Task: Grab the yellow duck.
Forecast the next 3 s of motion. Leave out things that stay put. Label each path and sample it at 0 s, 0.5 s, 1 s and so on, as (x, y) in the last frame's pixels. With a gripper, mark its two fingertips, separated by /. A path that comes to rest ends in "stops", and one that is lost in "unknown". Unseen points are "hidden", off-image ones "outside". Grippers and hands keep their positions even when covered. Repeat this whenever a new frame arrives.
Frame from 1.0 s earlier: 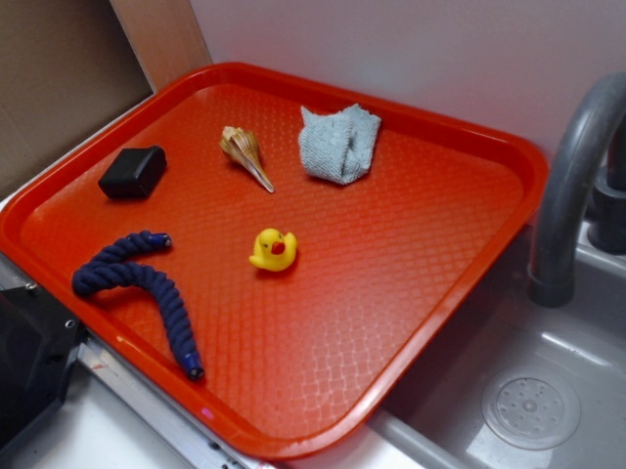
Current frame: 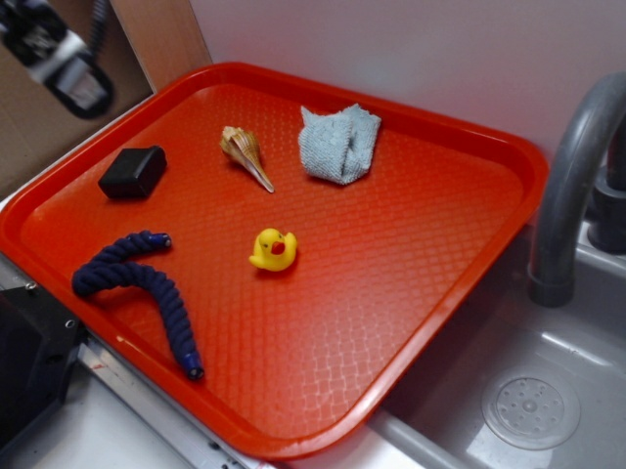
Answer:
yellow rubber duck: (273, 250) (273, 250) (273, 250) (273, 248) (272, 245) (234, 194) (173, 110)
robot's right gripper: (134, 79)/(159, 115) (288, 180)/(303, 235) (303, 222)/(313, 280) (309, 242)/(319, 299) (309, 249)/(317, 292) (283, 232)/(296, 275) (213, 106)/(247, 141)

